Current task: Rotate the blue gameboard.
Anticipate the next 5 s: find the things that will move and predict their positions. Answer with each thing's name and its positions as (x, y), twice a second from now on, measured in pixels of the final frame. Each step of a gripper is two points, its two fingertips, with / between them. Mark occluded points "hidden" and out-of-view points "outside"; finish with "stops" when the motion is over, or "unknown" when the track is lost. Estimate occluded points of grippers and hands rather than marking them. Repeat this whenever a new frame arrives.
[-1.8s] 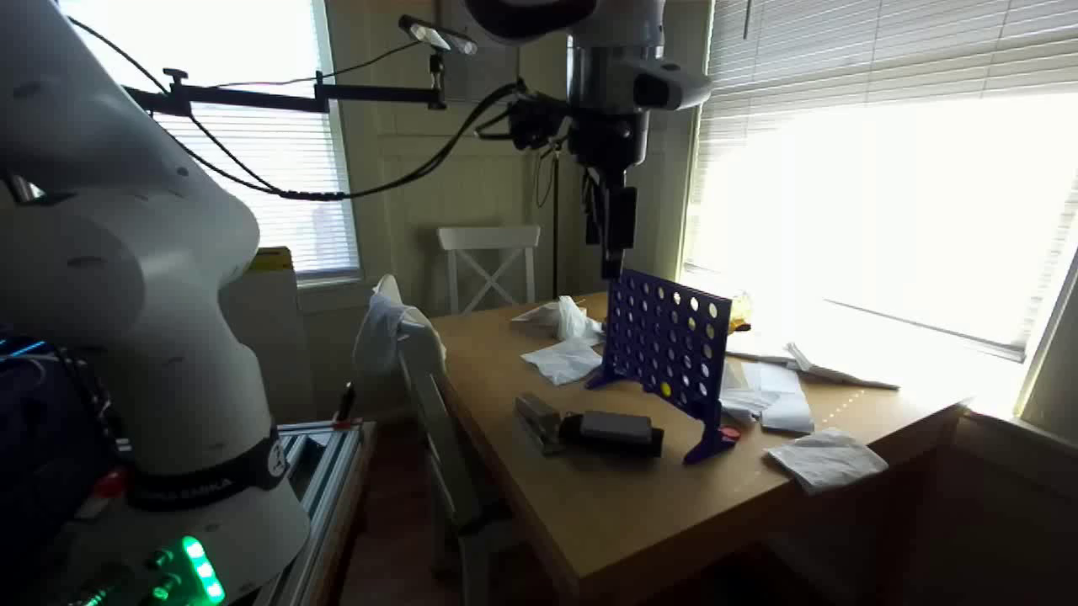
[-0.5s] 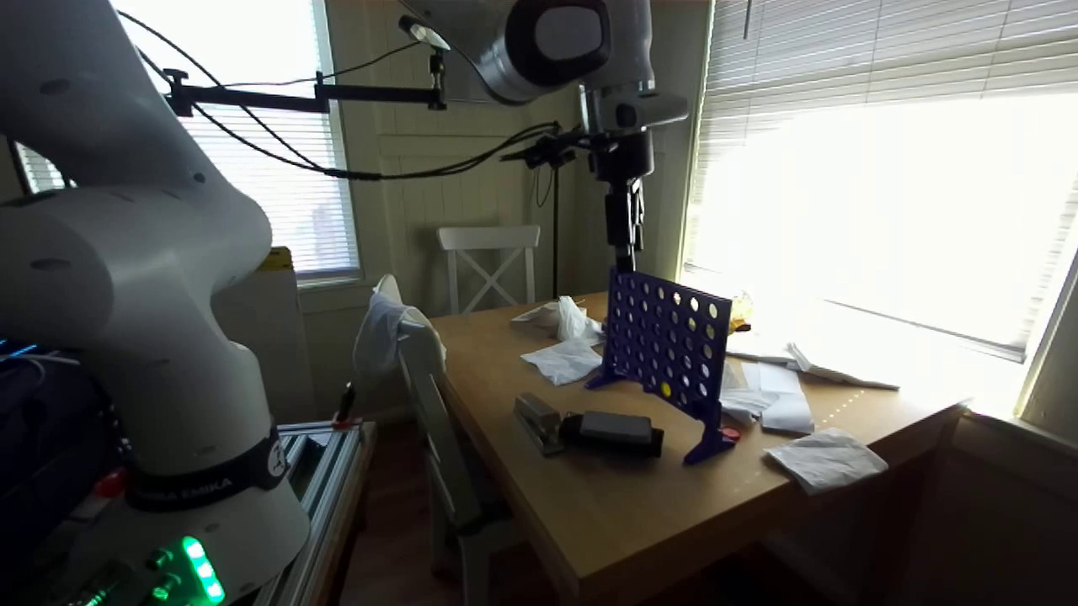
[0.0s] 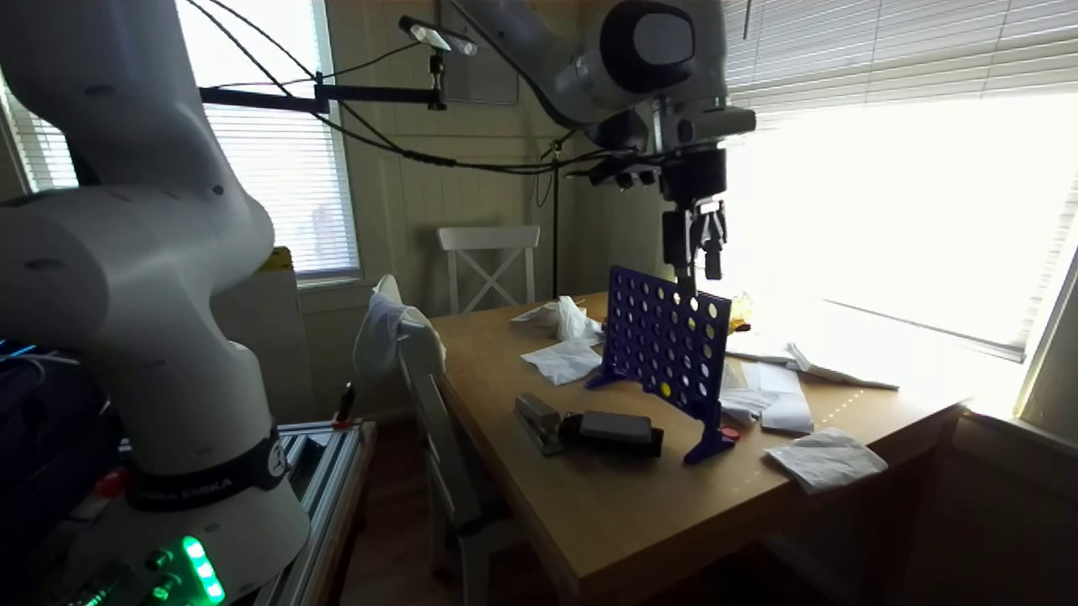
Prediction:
blue Connect Four gameboard: (664, 348) (664, 348) (664, 348) (664, 348) (664, 348) (664, 348) (664, 348) (666, 347) (664, 315) (657, 260) (651, 227)
gripper: (690, 295)/(714, 280) (681, 293)/(724, 289) (662, 283)/(715, 285) (675, 282)/(727, 278) (664, 282)/(711, 277) (655, 285)/(697, 279) (659, 301)/(689, 296) (674, 301)/(682, 299) (667, 286)/(674, 284) (673, 210)/(677, 208) (671, 170)/(671, 170)

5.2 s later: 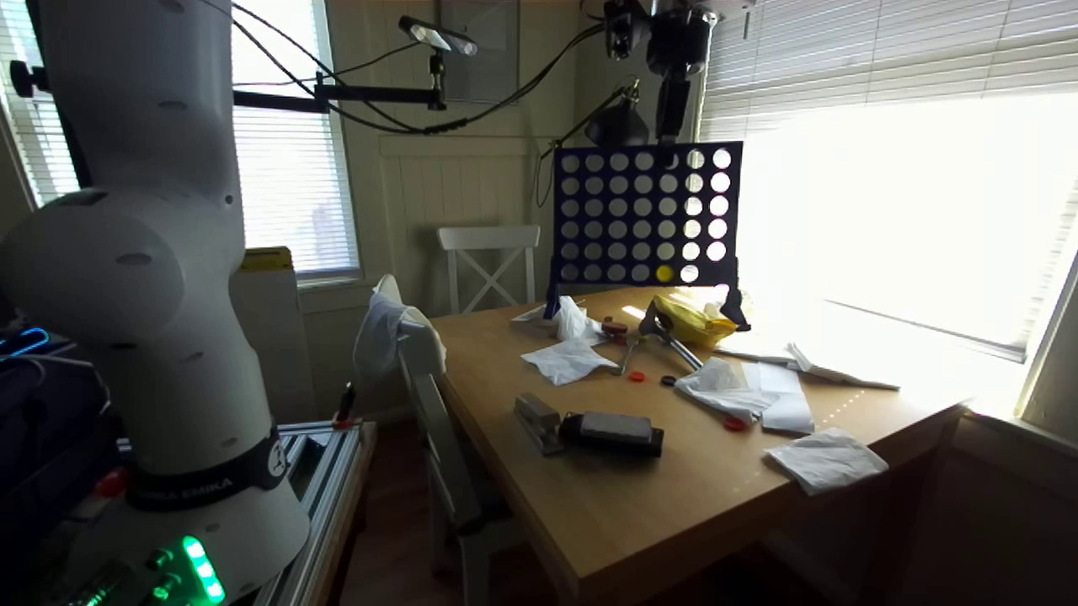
blue Connect Four gameboard: (647, 219) (652, 222) (686, 226) (678, 233) (669, 239) (694, 244) (714, 250) (690, 260) (670, 273) (670, 294) (664, 320)
gripper: (667, 165)/(666, 166) (671, 168)/(669, 169) (706, 168)/(699, 169) (701, 172)/(691, 173) (688, 179)/(678, 179) (707, 177)/(696, 179) (708, 187)/(698, 189) (680, 205)/(672, 208) (659, 209)/(651, 211) (663, 238)/(655, 239) (654, 261)/(646, 263)

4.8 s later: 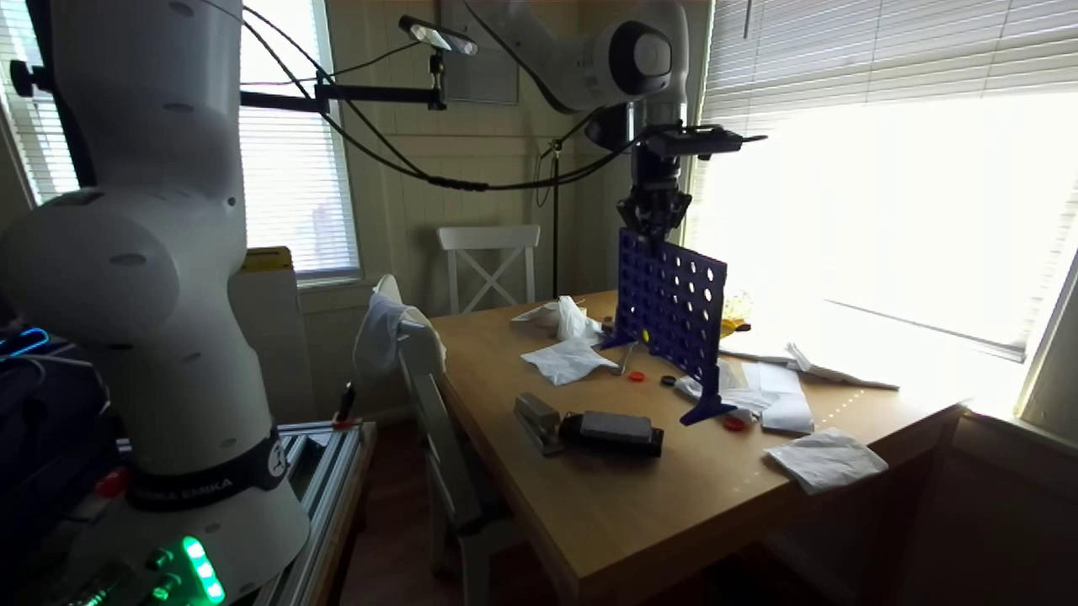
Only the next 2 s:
blue Connect Four gameboard: (667, 315) (659, 329) (657, 336) (656, 343) (655, 350)
gripper: (660, 255)/(652, 256) (649, 270)/(641, 271) (648, 276)/(640, 278) (645, 282)/(637, 284) (649, 285)/(636, 288)

